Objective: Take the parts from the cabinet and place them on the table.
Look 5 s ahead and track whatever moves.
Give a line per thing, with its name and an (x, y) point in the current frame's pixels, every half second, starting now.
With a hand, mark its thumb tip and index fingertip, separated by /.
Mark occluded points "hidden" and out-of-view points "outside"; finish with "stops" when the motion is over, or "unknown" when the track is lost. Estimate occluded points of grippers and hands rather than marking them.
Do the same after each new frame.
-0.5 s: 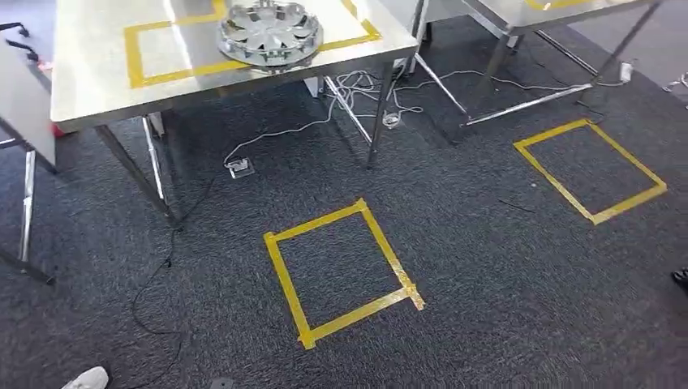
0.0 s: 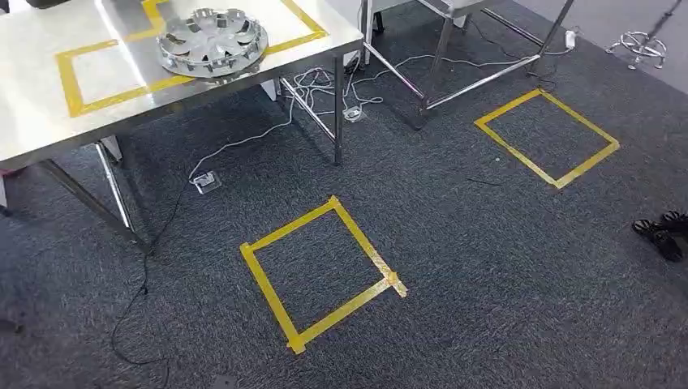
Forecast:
grey five-fingered robot hand: outside outside outside (508, 80)/(498, 91) (439, 68)/(431, 78) (370, 55)/(364, 66) (316, 53)/(311, 64) (238, 66)/(235, 77) (173, 84)/(172, 95) (79, 122)/(81, 134) outside

